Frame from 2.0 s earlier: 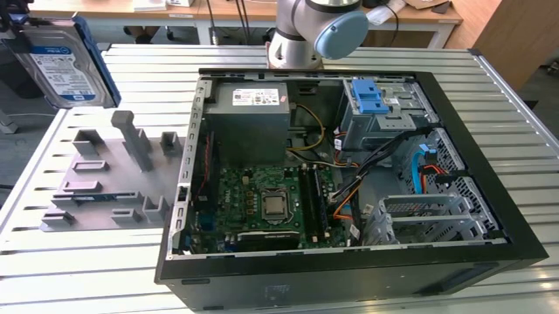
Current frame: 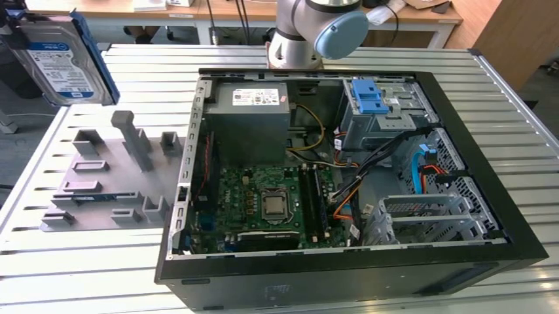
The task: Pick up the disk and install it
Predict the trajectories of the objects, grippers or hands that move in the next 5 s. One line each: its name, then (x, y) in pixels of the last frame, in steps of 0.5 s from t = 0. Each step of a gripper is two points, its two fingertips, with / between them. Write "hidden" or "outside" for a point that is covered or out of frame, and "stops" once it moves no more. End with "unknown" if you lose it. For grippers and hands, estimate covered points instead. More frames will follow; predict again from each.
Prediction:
hard disk in blue caddy: (61, 59) (60, 58) (59, 56) (58, 54) (57, 53) (56, 51) (56, 50) (55, 49) (54, 47) stops
gripper: (32, 38)/(23, 48) (31, 36)/(22, 46) (30, 35)/(21, 45) (29, 33)/(20, 43) (28, 31)/(18, 41) (27, 30)/(17, 40) (26, 28)/(16, 38) (25, 26)/(15, 36) (24, 24)/(14, 34) (22, 22)/(12, 32) (21, 20)/(11, 30)

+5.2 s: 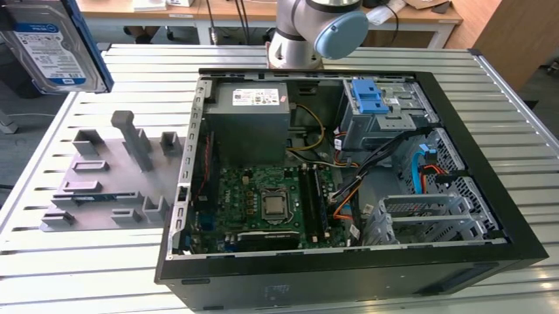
hard disk in blue caddy: (51, 43) (50, 42) (49, 40) (48, 38) (47, 37) (47, 36) (46, 35) (46, 34) (45, 33) (44, 31) (43, 29)
gripper: (21, 19)/(10, 29) (19, 18)/(9, 27) (19, 16)/(8, 26) (18, 15)/(7, 24) (17, 14)/(6, 23) (16, 13)/(5, 22) (15, 12)/(5, 21) (15, 10)/(4, 20) (14, 9)/(3, 19) (13, 8)/(2, 17) (11, 5)/(0, 14)

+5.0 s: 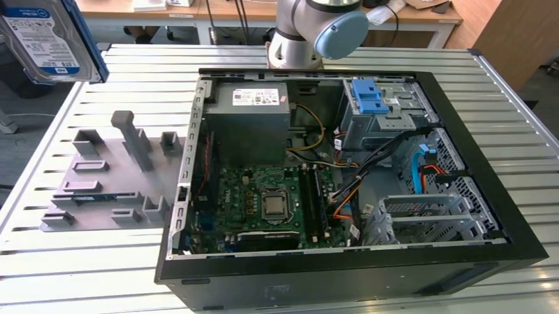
hard disk in blue caddy: (43, 29) (42, 27) (41, 25) (42, 23) (42, 22) (42, 21) (43, 19) (53, 19) (61, 20) (63, 22) (65, 25)
gripper: (11, 5)/(0, 14) (9, 2)/outside outside outside outside outside outside outside/(11, 3) outside/(18, 4) outside/(20, 6) outside/(21, 8)

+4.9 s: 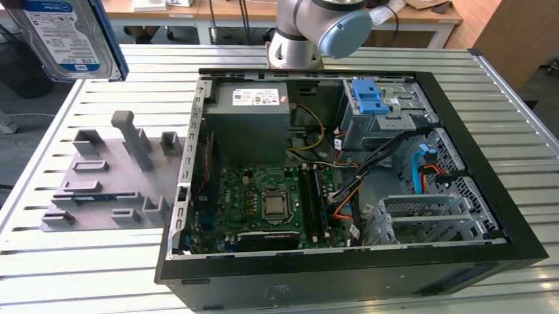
hard disk in blue caddy: (65, 24) (69, 25) (80, 26) (89, 26) (98, 26) (104, 26) (109, 26) (115, 26) (121, 26) (128, 27) (133, 27)
gripper: outside/(21, 8) outside/(25, 9) outside/(37, 9) (58, 0)/(49, 10) (66, 0)/(57, 10) (73, 0)/(64, 10) (79, 1)/(71, 10) (85, 1)/(77, 10) (92, 1)/(84, 10) (98, 1)/(91, 11) (104, 1)/(97, 11)

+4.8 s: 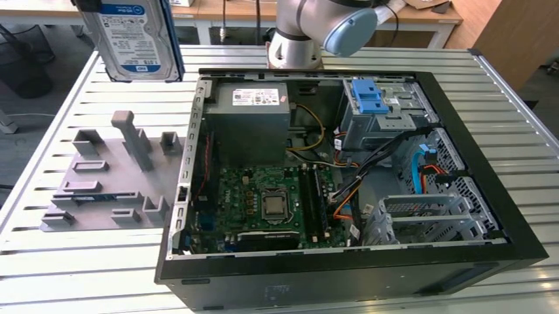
hard disk in blue caddy: (131, 27) (137, 27) (144, 27) (150, 27) (156, 28) (162, 29) (165, 30) (166, 31) (167, 33) stops
gripper: (102, 1)/(94, 11) (108, 1)/(101, 11) (115, 2)/(109, 11) (123, 2)/(116, 11) (129, 2)/(123, 12) (135, 2)/(129, 12) (138, 4)/(132, 13) (138, 6)/(132, 16) stops

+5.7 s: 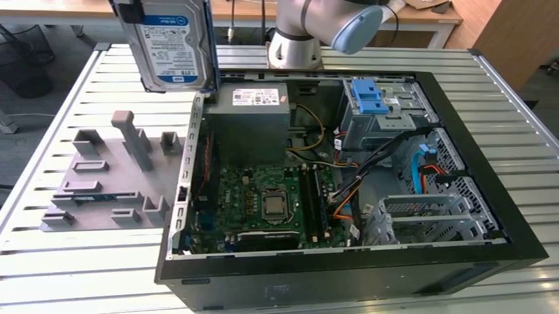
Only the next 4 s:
hard disk in blue caddy: (172, 37) (183, 38) (195, 39) (202, 41) (208, 43) (214, 45) (221, 47) (227, 49) (231, 50)
gripper: (142, 11)/(137, 22) (154, 12)/(149, 23) (166, 13)/(161, 23) (177, 14)/(173, 24) (180, 17)/(177, 27) (181, 20)/(178, 31) (189, 22)/(186, 33) (199, 24)/(196, 35) (206, 24)/(203, 35)

